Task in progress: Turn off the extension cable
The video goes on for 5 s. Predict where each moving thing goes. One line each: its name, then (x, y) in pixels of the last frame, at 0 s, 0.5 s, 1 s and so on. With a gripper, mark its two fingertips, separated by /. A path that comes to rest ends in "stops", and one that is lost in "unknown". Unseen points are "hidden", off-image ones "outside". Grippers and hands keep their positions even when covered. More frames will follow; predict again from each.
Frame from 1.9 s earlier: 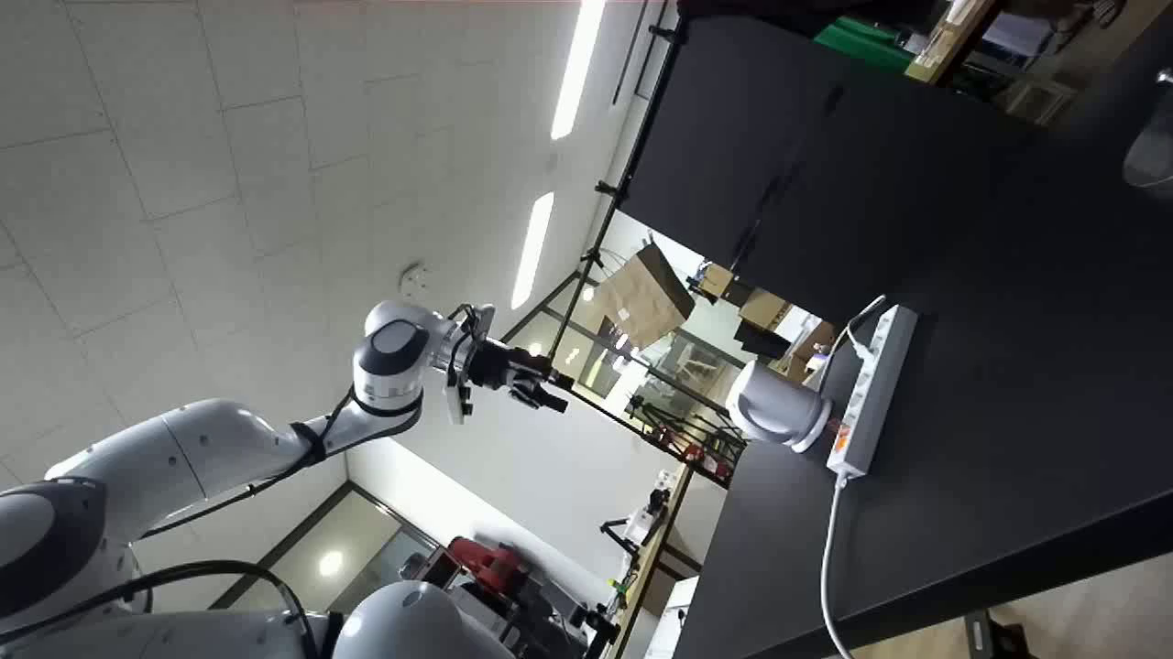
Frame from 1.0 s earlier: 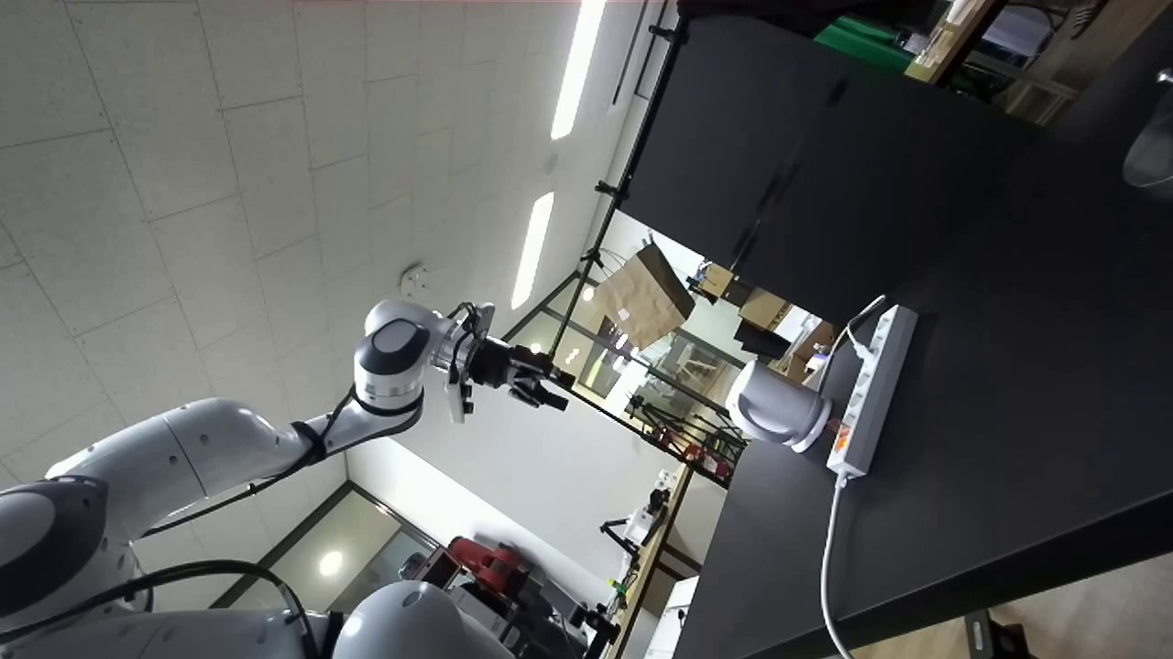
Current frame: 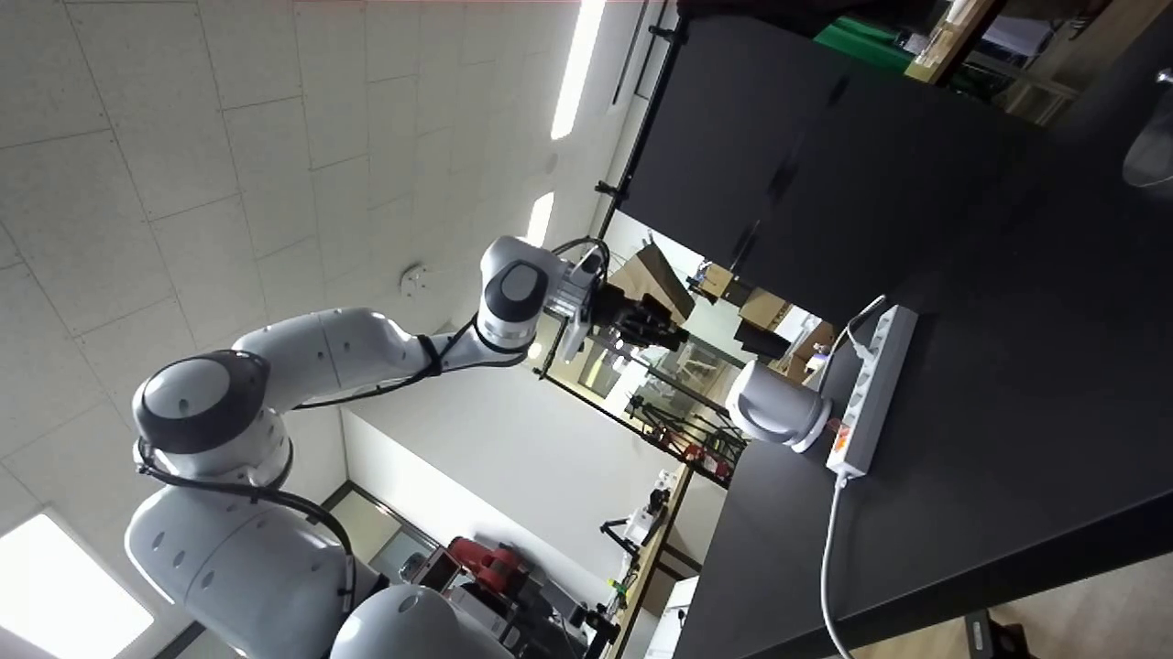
black robot gripper: (687, 335)/(678, 348) (698, 338)/(691, 348) (718, 351)/(713, 358) (752, 377)/(748, 383) (798, 403)/(794, 409) (820, 406)/(816, 412) (828, 407)/(825, 412) (835, 408)/(832, 413) (841, 408)/(839, 414) (840, 404)/(838, 409) (824, 403)/(820, 408)

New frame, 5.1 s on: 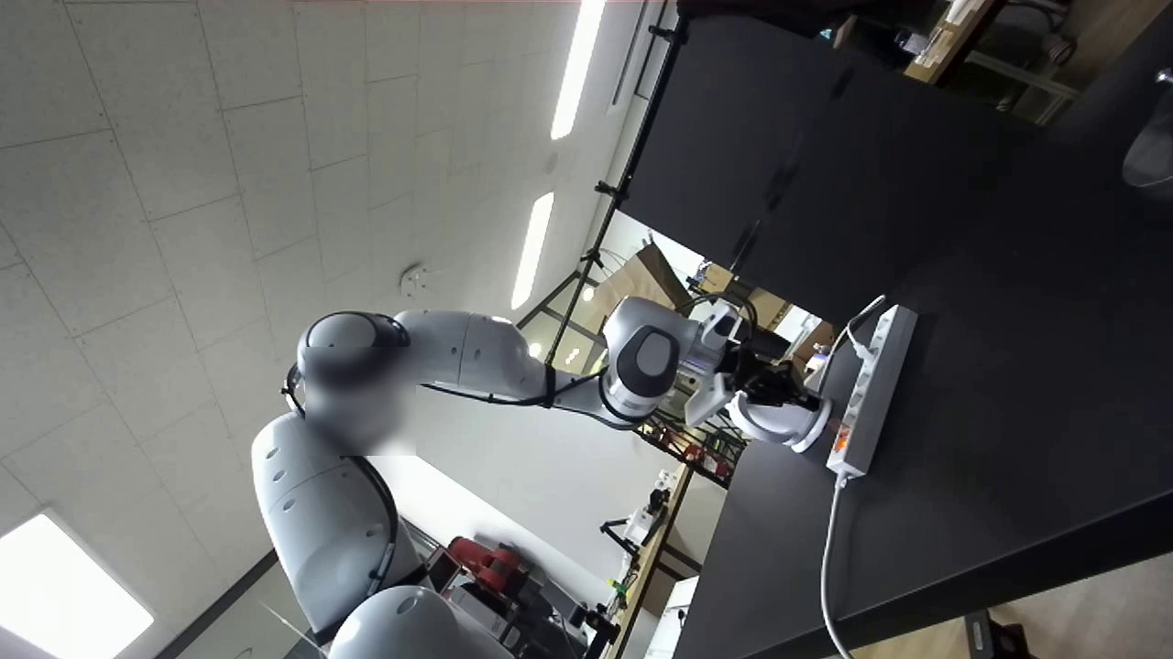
black robot gripper: (821, 403)/(817, 408) (814, 418)/(811, 424) (819, 430)/(815, 436) (823, 436)/(819, 441) (826, 436)/(822, 441) (838, 437)/(834, 442) (843, 438)/(839, 443) (843, 438)/(839, 443) (843, 438)/(839, 444) (840, 442)/(837, 448) (834, 449)/(832, 454)

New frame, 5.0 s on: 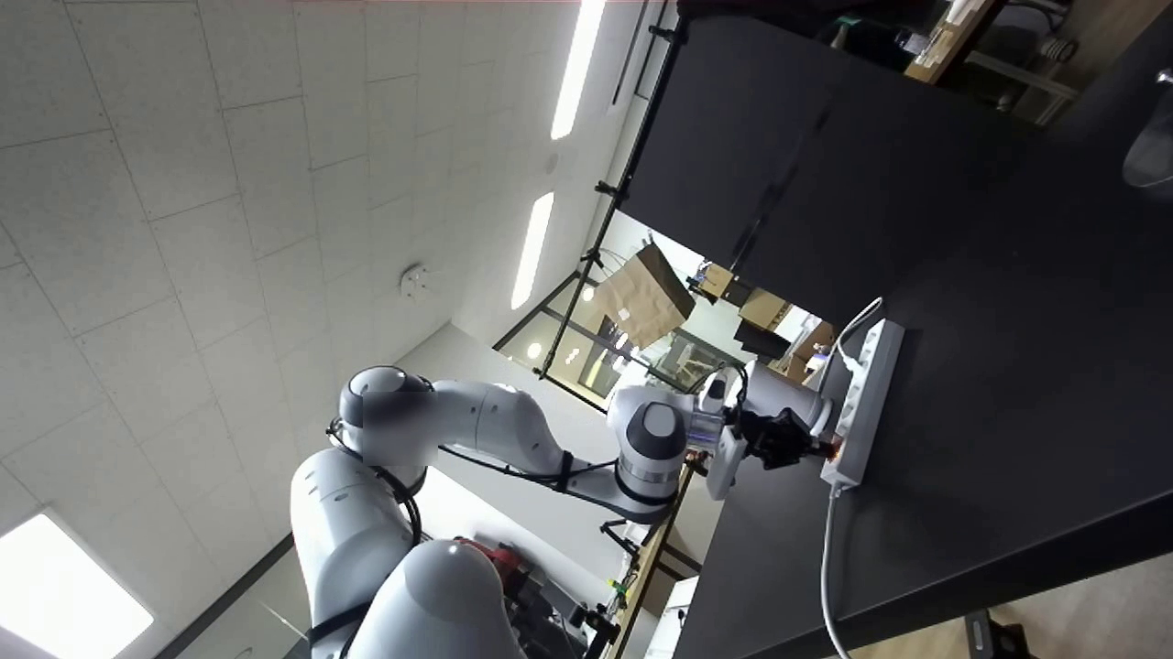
white power strip: (863, 403) (861, 405) (857, 408) (856, 412) (856, 414) (854, 415) stops
black robot gripper: (834, 449)/(832, 454) (831, 450)/(830, 455) (828, 453)/(826, 459) (829, 459)/(827, 464) (830, 461)/(828, 467) (832, 461)/(828, 467) (832, 461)/(828, 467) (828, 465)/(824, 470) (793, 461)/(789, 468) (779, 448)/(765, 463) (773, 434)/(750, 465)

